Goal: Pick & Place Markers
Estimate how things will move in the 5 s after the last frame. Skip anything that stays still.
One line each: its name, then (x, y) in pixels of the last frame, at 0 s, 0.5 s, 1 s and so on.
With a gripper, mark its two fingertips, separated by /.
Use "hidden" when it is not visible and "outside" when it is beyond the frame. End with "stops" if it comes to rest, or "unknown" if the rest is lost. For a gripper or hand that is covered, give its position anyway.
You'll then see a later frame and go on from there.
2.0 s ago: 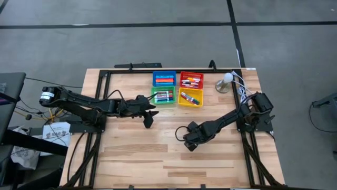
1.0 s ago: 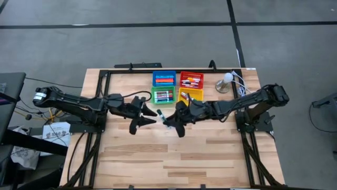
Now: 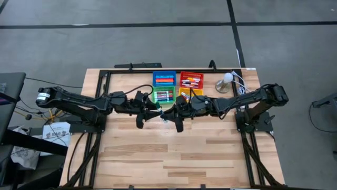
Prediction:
white marker with green cap: (161, 112) (161, 110) (161, 105) (160, 96) (164, 93) stops
robot's left gripper: (162, 109)/(161, 114) (163, 106)/(163, 108) (163, 103)/(163, 105) (163, 96)/(164, 98) (164, 92)/(164, 94) (164, 92)/(164, 94) (164, 92)/(164, 94) (165, 91)/(165, 95) (164, 82)/(165, 87) (147, 86)/(147, 92) (134, 99)/(133, 104)
robot's right gripper: (161, 116)/(161, 115) (161, 114)/(161, 113) (169, 125)/(170, 119) (186, 131)/(189, 124) (190, 128)/(192, 123) (190, 126)/(192, 122) (190, 124)/(192, 121) (190, 124)/(192, 121) (187, 120)/(189, 116) (197, 110)/(197, 105) (214, 107)/(214, 103)

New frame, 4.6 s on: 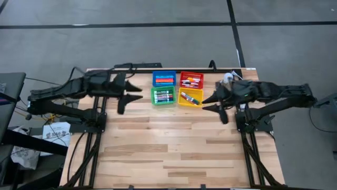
robot's left gripper: (143, 91)/(143, 96) (132, 100)/(132, 105) (129, 105)/(129, 110) (131, 108)/(131, 113) (132, 110)/(131, 115) (134, 116)/(133, 121) stops
robot's right gripper: (201, 109)/(201, 104) (216, 108)/(215, 104) (225, 106)/(224, 102) (224, 108)/(223, 104) (217, 112)/(215, 109) (213, 115)/(212, 112) (215, 121)/(212, 117) stops

